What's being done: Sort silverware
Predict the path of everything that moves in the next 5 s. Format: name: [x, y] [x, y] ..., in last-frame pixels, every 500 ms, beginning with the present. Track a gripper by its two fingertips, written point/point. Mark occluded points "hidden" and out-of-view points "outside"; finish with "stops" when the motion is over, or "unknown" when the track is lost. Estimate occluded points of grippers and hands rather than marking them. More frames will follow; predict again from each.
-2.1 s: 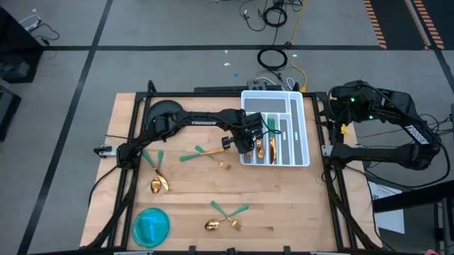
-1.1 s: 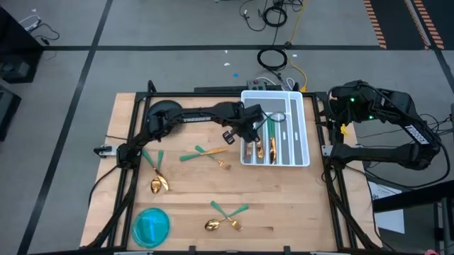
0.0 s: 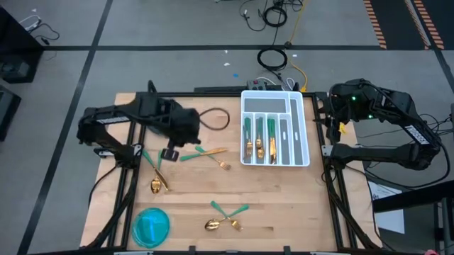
robot's left gripper: [187, 141]/[186, 143] [189, 157]/[189, 159] [190, 144]/[190, 147] [189, 144]/[189, 146] [192, 143]/[192, 146] [179, 141]/[179, 143] [173, 142]/[172, 145] stops
robot's right gripper: [313, 120]/[314, 113] [283, 133]/[283, 127] [238, 168]/[238, 162] [223, 189]/[223, 182] [222, 204]/[223, 197] [217, 210]/[220, 204] [218, 209]/[221, 203] [222, 209]/[225, 203] [218, 211]/[221, 205] [219, 220]/[221, 211] [220, 215]/[224, 205]

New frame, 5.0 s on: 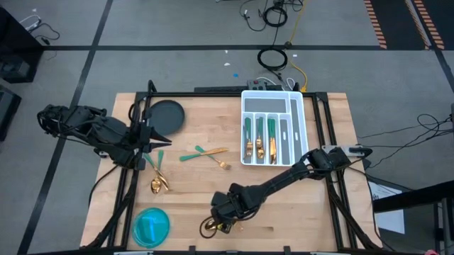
gold fork with green handle: [227, 217] [228, 216] [227, 215] [227, 211] hidden hidden [236, 165] [234, 150] [236, 118] [242, 103] [247, 97]
robot's right gripper: [220, 215]/[224, 205] [219, 214]/[224, 205] [224, 211]/[227, 205] [226, 208]/[226, 207] [224, 203]/[224, 203] [225, 181]/[225, 181] [233, 161]/[233, 161] [229, 145]/[229, 145] [231, 115]/[231, 115] [237, 97]/[237, 97] [241, 92]/[241, 92]

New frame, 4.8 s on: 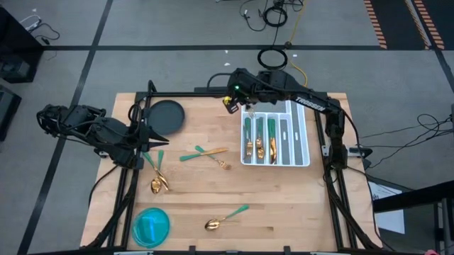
gold fork with green handle: [245, 97] [249, 96] [250, 96] [250, 103] [248, 117] [247, 124] [246, 123] [246, 127] [246, 129] [248, 128] [251, 127]
robot's right gripper: [239, 93]/[239, 93] [244, 92]/[244, 92] [249, 95]/[249, 95] [249, 100]/[249, 100] [244, 117]/[244, 117] [243, 122]/[243, 122] [242, 120]/[242, 120] [245, 124]/[245, 124] [243, 127]/[243, 127] [245, 125]/[245, 125] [248, 122]/[248, 122]

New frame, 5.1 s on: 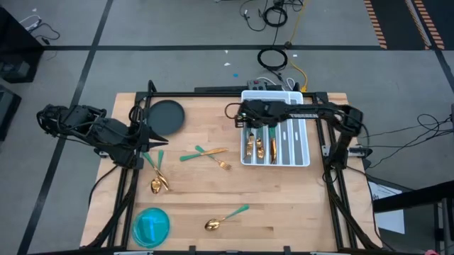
gold fork with green handle: [251, 127] [251, 127] [250, 132] [249, 136] stops
robot's left gripper: [168, 142]/[168, 144] [168, 140]/[168, 143] [169, 140]/[168, 142] [169, 140]/[168, 142] [169, 140]/[168, 142] [169, 140]/[168, 142] [170, 144]/[169, 147] [195, 141]/[196, 143] [217, 145]/[217, 146] [198, 143]/[199, 145] [196, 153]/[198, 157]
robot's right gripper: [248, 122]/[248, 122] [248, 118]/[248, 118] [247, 130]/[247, 130] [246, 131]/[246, 131] [247, 131]/[249, 132] [248, 121]/[252, 121] [245, 148]/[247, 145] [254, 162]/[255, 158] [264, 170]/[266, 163] [273, 175]/[274, 168] [276, 176]/[276, 169]

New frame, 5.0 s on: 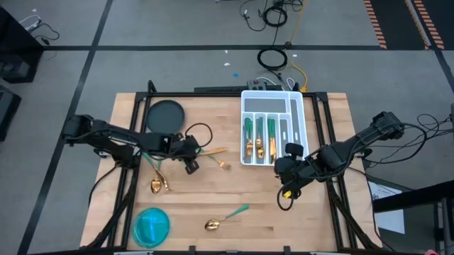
gold knife with green handle: [204, 154] [204, 154] [204, 154] [204, 154] [204, 153] [205, 153] [208, 152] [210, 152] [221, 141] [236, 134] [253, 129]
robot's left gripper: [196, 153]/[198, 157] [197, 152]/[198, 158] [198, 153]/[200, 158] [199, 151]/[200, 156] [200, 154]/[202, 159] [199, 157]/[200, 158] [199, 158]/[199, 159] [210, 152]/[210, 153] [221, 140]/[221, 141] [233, 128]/[232, 129] [251, 124]/[250, 125]
robot's right gripper: [276, 176]/[276, 169] [276, 177]/[276, 169] [275, 177]/[276, 169] [275, 177]/[276, 169] [275, 177]/[276, 169] [275, 177]/[276, 169] [275, 177]/[276, 169] [281, 171]/[282, 164] [297, 165]/[297, 158] [302, 161]/[303, 154] [301, 160]/[302, 153]

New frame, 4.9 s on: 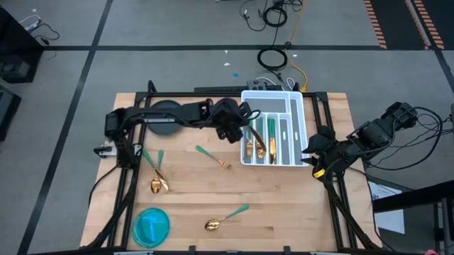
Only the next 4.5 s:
gold knife with green handle: [250, 130] [261, 127] [269, 126] [271, 127] [272, 127] [272, 133] [272, 137] stops
robot's left gripper: [249, 123]/[248, 124] [263, 124]/[262, 124] [269, 113]/[268, 114] [276, 111]/[275, 112] [272, 118]/[271, 119] [271, 124]/[270, 125] [272, 130]/[271, 130] stops
robot's right gripper: [301, 160]/[302, 153] [301, 160]/[302, 153] [299, 159]/[301, 152] [299, 158]/[301, 151] [299, 158]/[301, 151] [297, 155]/[299, 148] [295, 155]/[297, 148] [294, 155]/[296, 149] [293, 154]/[296, 147] [293, 152]/[295, 145]

